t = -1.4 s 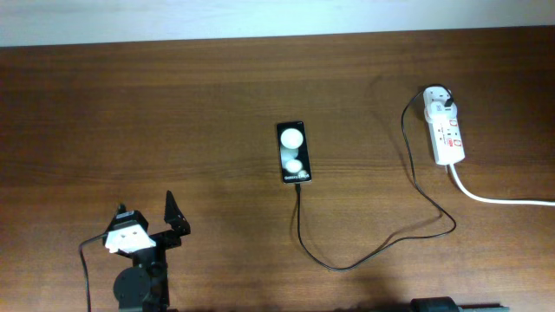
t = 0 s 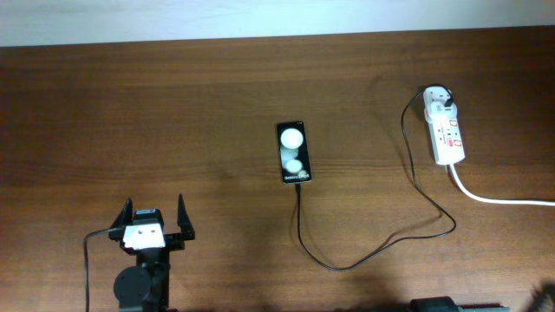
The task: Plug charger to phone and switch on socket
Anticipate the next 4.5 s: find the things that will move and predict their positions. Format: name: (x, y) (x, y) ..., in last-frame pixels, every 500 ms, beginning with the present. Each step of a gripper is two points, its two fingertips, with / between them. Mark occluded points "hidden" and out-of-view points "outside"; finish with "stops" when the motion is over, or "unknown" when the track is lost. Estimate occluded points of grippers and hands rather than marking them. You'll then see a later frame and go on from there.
robot's right gripper: outside (421, 175)/(455, 186) (408, 179)/(441, 191) (410, 179)/(445, 190) (392, 185)/(437, 185) stops

